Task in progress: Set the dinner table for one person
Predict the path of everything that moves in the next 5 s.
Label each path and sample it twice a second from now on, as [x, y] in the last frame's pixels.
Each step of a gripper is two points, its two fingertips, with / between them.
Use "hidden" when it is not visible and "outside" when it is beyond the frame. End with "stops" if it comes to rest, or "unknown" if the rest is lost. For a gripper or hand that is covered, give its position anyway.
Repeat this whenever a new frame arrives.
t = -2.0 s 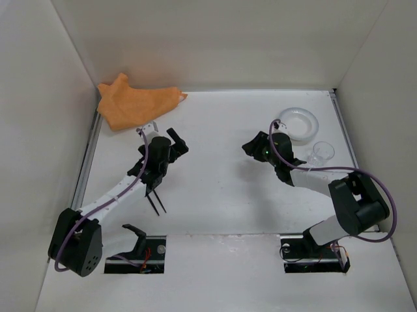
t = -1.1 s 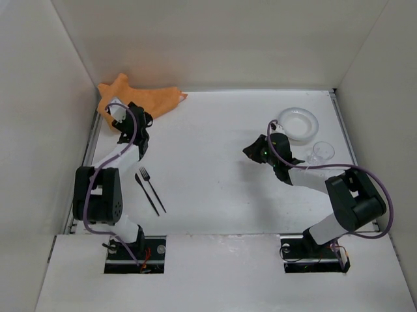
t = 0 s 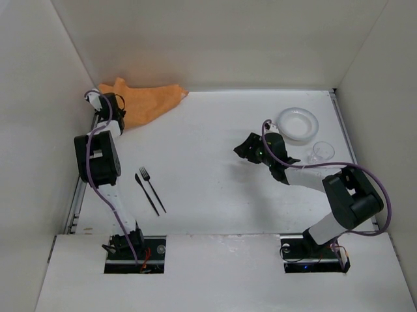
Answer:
orange cloth placemat: [137, 104] [202, 109] [218, 121] [222, 130] [223, 132] [223, 132] [224, 131] [226, 134] [231, 139] [237, 147] [237, 148]
robot's left gripper: [116, 115]/[119, 112] [186, 124]/[189, 122] [203, 148]/[211, 144] [178, 146]/[190, 139] [165, 163]/[176, 155] [168, 165]/[179, 156] [169, 156]/[180, 147] [174, 142]/[182, 134] [192, 142]/[197, 139] [213, 145]/[223, 145] [231, 141]/[243, 147]
robot's right gripper: [234, 149]/[242, 152] [239, 147]/[246, 150] [246, 145]/[251, 147] [226, 136]/[232, 137] [199, 113]/[215, 112] [206, 115]/[207, 115] [213, 106]/[213, 106] [235, 123]/[235, 123] [254, 166]/[254, 166] [242, 191]/[251, 193] [252, 185]/[262, 189]

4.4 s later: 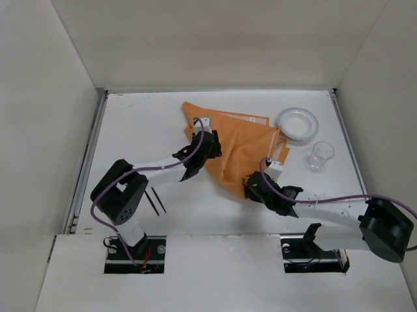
orange cloth placemat: [237, 147] [237, 148] [237, 149] [233, 151] [223, 154] [223, 154] [218, 153] [220, 155] [222, 156] [222, 156] [212, 150]
robot's left gripper: [211, 145]/[220, 145] [231, 140]/[244, 146] [228, 140]/[232, 142] [185, 141]/[188, 141] [153, 167]/[164, 162] [169, 151]/[184, 147] [167, 150]/[177, 144] [157, 158]/[167, 150] [154, 155]/[167, 146] [161, 161]/[164, 159] [151, 166]/[153, 164]
robot's right gripper: [246, 189]/[252, 191] [249, 185]/[260, 189] [255, 185]/[266, 189] [256, 178]/[267, 182] [266, 168]/[278, 174] [264, 162]/[273, 167] [259, 155]/[260, 156] [265, 150]/[265, 150] [276, 160]/[284, 166] [269, 171]/[272, 173] [258, 150]/[258, 150]

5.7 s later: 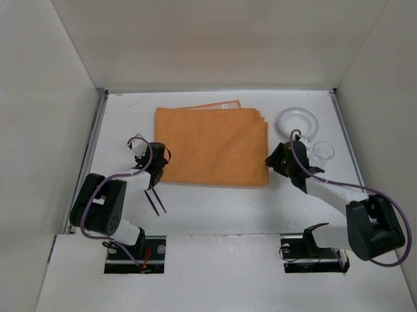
clear drinking glass: [321, 155] [321, 155] [321, 155] [321, 155] [321, 155] [321, 155] [318, 153] [307, 140] [254, 114] [248, 118] [248, 118]
robot's left gripper: [154, 162]/[159, 158] [154, 153]/[164, 146] [161, 169]/[172, 162] [169, 161]/[176, 158] [181, 161]/[187, 160] [180, 161]/[187, 159] [178, 161]/[185, 159] stops
robot's right gripper: [266, 160]/[275, 165] [260, 178]/[260, 178] [272, 175]/[272, 175] [281, 163]/[281, 163] [308, 131]/[309, 132] [331, 146]/[338, 154] [330, 155]/[330, 156] [318, 144]/[319, 144] [267, 113]/[267, 113] [257, 115]/[258, 116] [253, 114]/[263, 116]

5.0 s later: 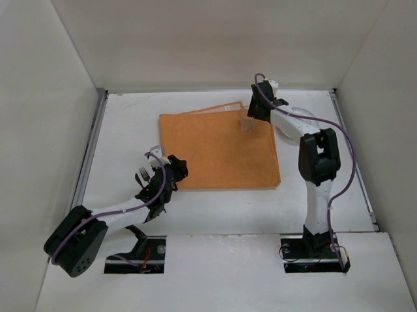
white plate: [298, 123] [298, 123] [298, 123] [302, 124] [285, 125] [226, 129] [208, 147] [203, 151] stops
robot's left gripper: [176, 163]/[184, 160] [177, 163]/[185, 161] [178, 164]/[187, 161] [179, 164]/[187, 161] [178, 164]/[187, 161] [166, 158]/[175, 154] [160, 159]/[169, 155] [161, 160]/[170, 156] [157, 161]/[162, 158] [150, 186]/[157, 182] [151, 195]/[158, 191]
robot's right gripper: [253, 114]/[263, 116] [297, 113]/[307, 121] [304, 133]/[308, 144] [304, 134]/[304, 135] [316, 119]/[316, 120] [239, 135]/[239, 136] [220, 152]/[221, 152] [213, 155]/[216, 158] [222, 153]/[229, 157] [242, 153]/[242, 154] [239, 158]/[243, 159]

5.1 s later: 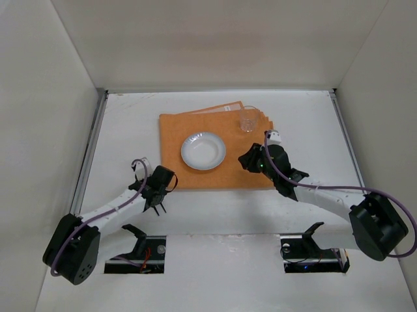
black fork: [152, 189] [156, 175] [168, 160] [186, 152] [183, 151] [176, 153] stops
robot's left gripper: [152, 194]/[157, 191] [149, 187]/[152, 186] [179, 160]/[182, 159] [188, 151]/[191, 151] [184, 148]/[187, 148] [175, 156]/[177, 155] [166, 159]/[176, 157] [146, 176]/[155, 170] [145, 200]/[151, 194] [146, 200]/[152, 195] [147, 197]/[150, 195]
robot's right gripper: [239, 158]/[243, 158] [244, 155]/[249, 156] [254, 152]/[260, 154] [255, 152]/[261, 154] [255, 152]/[261, 155] [255, 153]/[261, 155] [254, 153]/[261, 156] [254, 155]/[258, 156] [250, 157]/[255, 158] stops

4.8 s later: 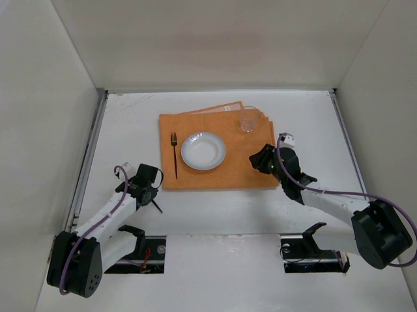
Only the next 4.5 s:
black knife: [147, 193] [149, 181] [224, 146] [237, 146] stops
robot's left gripper: [147, 197]/[150, 195] [149, 184]/[152, 182] [219, 150]/[222, 150] [236, 148]/[239, 148] [236, 152]/[238, 151] [233, 150]/[240, 148] [224, 132]/[235, 131] [135, 167]/[146, 159] [136, 180]/[147, 170] [137, 179]/[147, 170]
robot's right gripper: [250, 157]/[255, 158] [250, 156]/[256, 158] [258, 152]/[264, 154] [260, 150]/[266, 153] [259, 151]/[266, 154] [259, 151]/[266, 154] [263, 151]/[263, 151] [265, 152]/[270, 155] [272, 151]/[278, 156] [268, 155]/[275, 160]

